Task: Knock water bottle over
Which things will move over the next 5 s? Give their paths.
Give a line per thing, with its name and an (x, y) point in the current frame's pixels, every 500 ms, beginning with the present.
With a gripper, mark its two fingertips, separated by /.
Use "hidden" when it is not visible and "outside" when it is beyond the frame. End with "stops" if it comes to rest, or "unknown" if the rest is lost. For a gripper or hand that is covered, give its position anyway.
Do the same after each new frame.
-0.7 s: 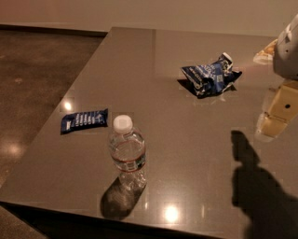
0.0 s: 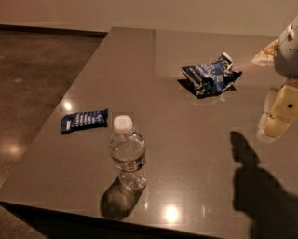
clear plastic water bottle: (128, 153) (128, 153) (128, 153) (128, 153) (128, 153) (129, 152) (131, 148) (134, 145) (149, 130) (174, 113) (197, 106)
robot gripper: (253, 61)/(264, 140) (232, 77)/(250, 160) (211, 93)/(236, 181) (183, 98)/(199, 199) (156, 100)/(162, 202) (137, 103)/(135, 197) (133, 109)/(129, 181) (128, 116)/(123, 166) (141, 107)/(138, 144) (165, 94)/(165, 122) (188, 91)/(189, 115)

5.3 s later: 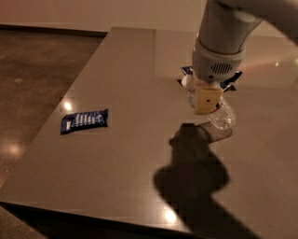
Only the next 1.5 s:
clear plastic water bottle: (209, 103) (215, 109) (217, 115) (218, 117)
robot gripper: (201, 91)/(202, 113) (206, 99)/(207, 121) (208, 108)/(209, 130) (209, 103)/(213, 142)

